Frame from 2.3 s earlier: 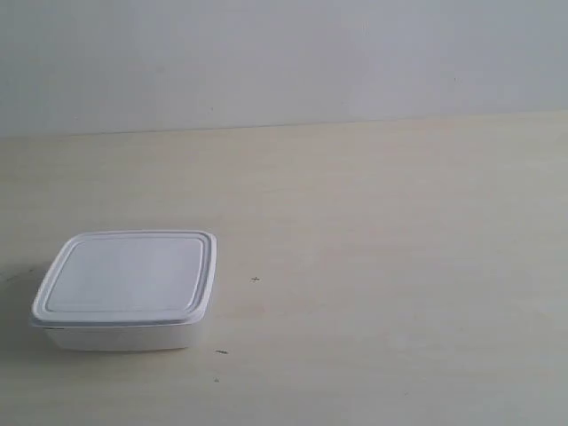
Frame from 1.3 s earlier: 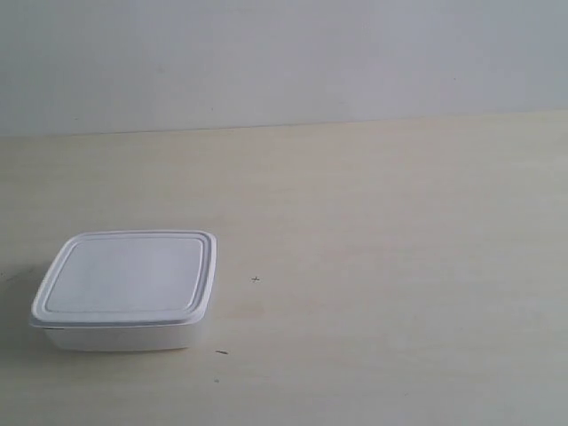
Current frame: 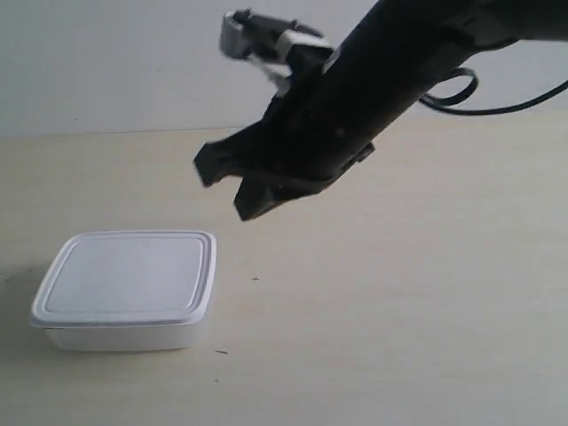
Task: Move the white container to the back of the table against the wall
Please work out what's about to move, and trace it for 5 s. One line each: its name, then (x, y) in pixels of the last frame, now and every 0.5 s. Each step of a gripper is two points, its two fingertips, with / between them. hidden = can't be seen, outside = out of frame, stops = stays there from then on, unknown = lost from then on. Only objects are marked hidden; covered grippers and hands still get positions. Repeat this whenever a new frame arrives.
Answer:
white lidded container: (125, 289) (125, 289) (125, 289) (125, 289) (126, 289) (130, 284) (140, 262) (154, 230) (160, 210) (167, 191) (176, 176)
left gripper: outside (15, 344)/(11, 369) (60, 352)/(57, 360) (76, 341)/(73, 349) (91, 332)/(88, 339) (102, 324)/(99, 331) (118, 294)/(116, 301) (139, 252)/(138, 257) (145, 230)/(143, 235) (151, 209)/(150, 214) (163, 192)/(161, 198)
right gripper: (203, 178)/(198, 166) (139, 296)/(135, 285) (128, 304)/(124, 293) (126, 305)/(123, 295) (126, 308)/(123, 298) (129, 313)/(126, 304) (132, 297)/(130, 289) (163, 245)/(162, 238) (167, 222)/(166, 215) (170, 201)/(170, 194) (175, 188)/(175, 181)

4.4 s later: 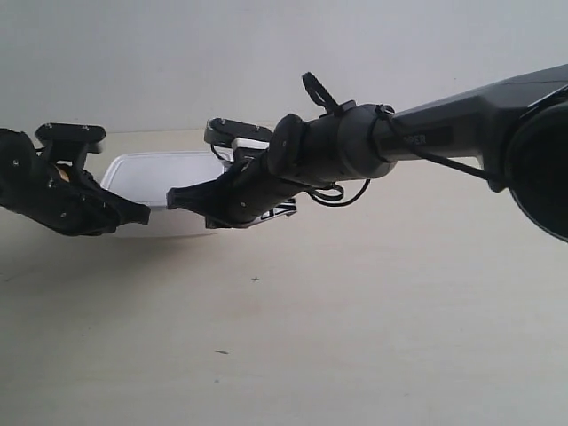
white lidded container: (165, 193) (174, 179) (184, 164) (188, 158) (193, 152) (197, 148) (201, 144) (203, 143) (204, 142) (212, 135) (214, 133)
left gripper: (149, 212)/(147, 217) (161, 196)/(159, 201) (172, 179)/(170, 185) (177, 177)/(175, 182) (183, 169)/(181, 173) (186, 168)/(184, 172) (189, 165)/(188, 169) (203, 165)/(201, 169) (214, 167)/(213, 172) (228, 157)/(227, 162) (233, 161)/(231, 165)
right gripper: (169, 204)/(169, 197) (174, 190)/(174, 184) (179, 177)/(178, 170) (186, 170)/(185, 163) (189, 162)/(188, 156) (191, 157)/(190, 152) (193, 157)/(192, 152) (194, 162)/(193, 156) (216, 155)/(213, 149) (234, 136)/(231, 129) (238, 132)/(234, 125)

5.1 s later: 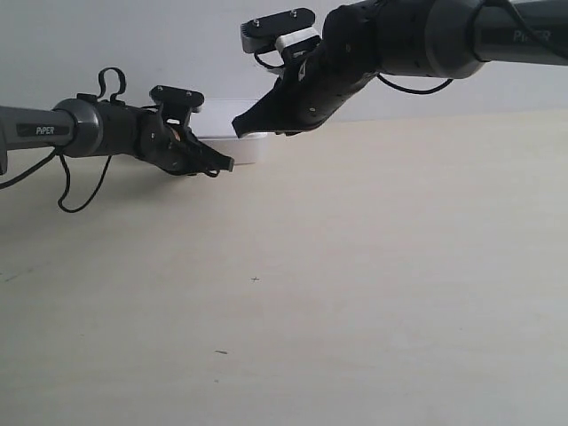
left gripper: (233, 162)/(232, 167) (216, 140)/(214, 145) (191, 124)/(190, 129) (107, 94)/(107, 102) outside outside outside outside outside outside outside
right gripper: (238, 132)/(234, 125) (240, 133)/(236, 126) (242, 130)/(238, 123) (259, 97)/(255, 88) (358, 32)/(355, 24) (441, 35)/(442, 21) (473, 78)/(477, 58) (476, 64)/(480, 42) (504, 75)/(511, 50) (552, 191)/(560, 172) outside

